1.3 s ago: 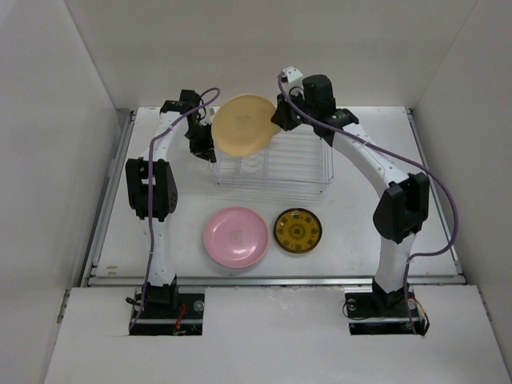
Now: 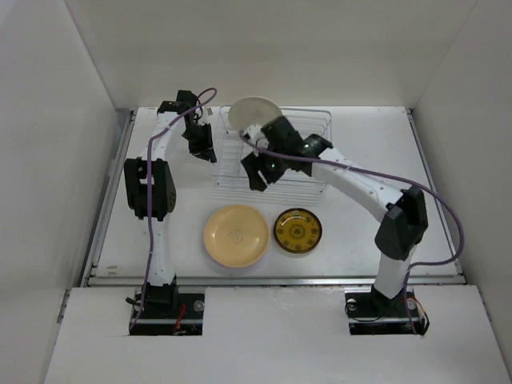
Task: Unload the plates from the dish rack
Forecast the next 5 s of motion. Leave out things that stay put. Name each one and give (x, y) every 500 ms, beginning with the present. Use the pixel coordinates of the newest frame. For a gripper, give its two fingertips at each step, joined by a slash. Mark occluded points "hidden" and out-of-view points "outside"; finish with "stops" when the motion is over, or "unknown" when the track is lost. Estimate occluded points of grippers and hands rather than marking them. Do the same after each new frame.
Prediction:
cream plate: (255, 117) (253, 116) (248, 112) (243, 117) (240, 168) (236, 219) (237, 231) stops
robot's left gripper: (214, 161)/(216, 161) (214, 161)/(216, 161) (214, 162)/(215, 161) (214, 162)/(216, 161) (214, 161)/(216, 161) (213, 160)/(214, 160) (213, 160)/(214, 160) (200, 156)/(210, 152) (169, 141)/(195, 134) (88, 167)/(122, 156) (93, 180)/(127, 171)
robot's right gripper: (252, 186)/(265, 175) (261, 108)/(280, 101) (271, 118)/(271, 118) (273, 102)/(273, 102) (286, 109)/(286, 109) (265, 206)/(265, 206) (262, 226)/(272, 218) (315, 149)/(341, 150) (381, 143)/(410, 158) (422, 145)/(452, 169) (421, 146)/(449, 169)

